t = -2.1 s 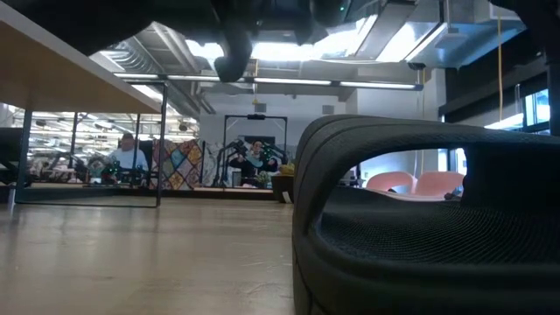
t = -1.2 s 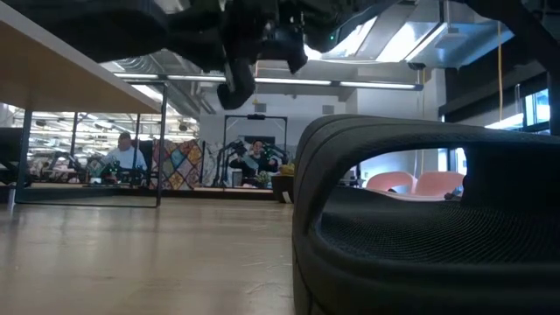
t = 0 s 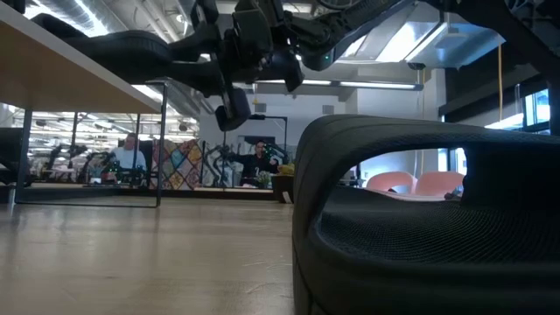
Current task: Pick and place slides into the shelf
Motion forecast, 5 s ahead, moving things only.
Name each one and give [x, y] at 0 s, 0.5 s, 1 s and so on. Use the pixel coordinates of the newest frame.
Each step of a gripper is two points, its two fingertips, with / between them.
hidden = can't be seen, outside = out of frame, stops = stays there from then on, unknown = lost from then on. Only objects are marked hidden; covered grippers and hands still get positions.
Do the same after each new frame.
black slide sandal: [98, 51] [101, 53] [103, 57] [105, 61] [109, 69] stops
black robot gripper: [147, 53]/[147, 68] [149, 53]/[149, 69] [149, 57]/[149, 72] [147, 54]/[147, 79] [149, 64]/[151, 91] [161, 76]/[163, 108] [159, 73]/[163, 103] [165, 77]/[168, 109] [163, 73]/[167, 104] [173, 80]/[185, 107] [221, 70]/[238, 83]

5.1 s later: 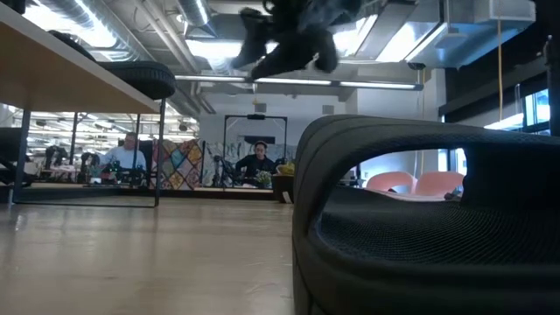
black slide sandal: [429, 219] [429, 219] [429, 219] [429, 219] [428, 219] [428, 218] [423, 204] [328, 123] [175, 7] [166, 3] [87, 8]
black robot gripper: [232, 66]/[250, 77] [287, 61]/[299, 68] [299, 127]/[307, 122] [321, 157]/[328, 163] [334, 178]/[341, 187] [341, 187]/[347, 197] [336, 165]/[341, 177] [284, 90]/[289, 106] [210, 0]/[214, 21] [188, 0]/[188, 10] [131, 0]/[136, 21]

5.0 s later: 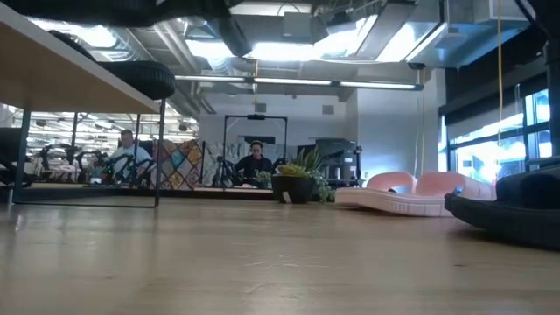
black slide sandal: [87, 8] [79, 17] [70, 26] [63, 33] [61, 31] [60, 31] [61, 40] [61, 40] [61, 35] stops
black robot gripper: [131, 0]/[136, 21] [127, 12]/[128, 34] [122, 24]/[121, 47] [118, 33]/[115, 57] [114, 31]/[113, 55] [108, 30]/[108, 55] [101, 40]/[103, 65] [101, 40]/[103, 65] [100, 34]/[101, 61] [103, 36]/[104, 63] [103, 31]/[107, 61]

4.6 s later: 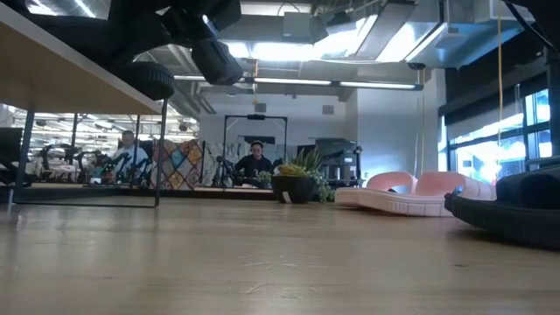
black robot gripper: [103, 37]/[105, 64] [103, 29]/[108, 60] [106, 28]/[114, 59] [114, 31]/[124, 62] [113, 31]/[129, 66] [107, 30]/[131, 70] outside outside outside outside outside

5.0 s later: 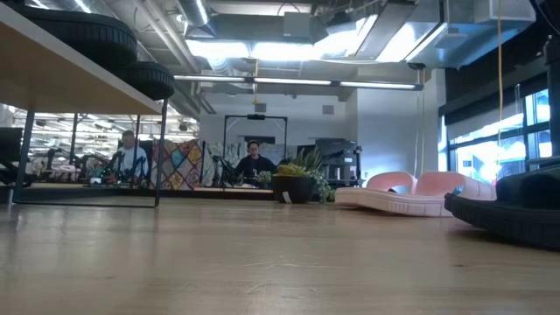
black slide sandal: [64, 36] [64, 36] [64, 36] [64, 36] [67, 39] [70, 43] stops
black robot gripper: outside outside outside outside outside outside outside [293, 7]/[291, 52] [310, 20]/[328, 64] [406, 40]/[440, 47] outside

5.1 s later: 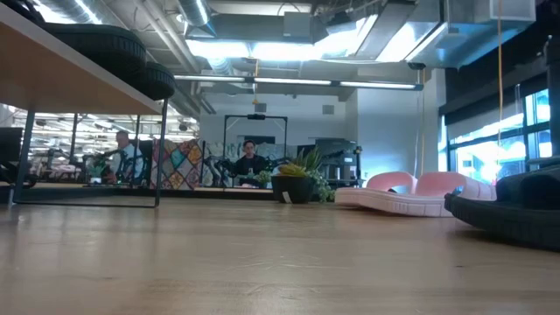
black slide sandal: [511, 201] [511, 201] [511, 201] [512, 201] [513, 197] [514, 191] [514, 192] [512, 197] [510, 196] [495, 140] [481, 83]

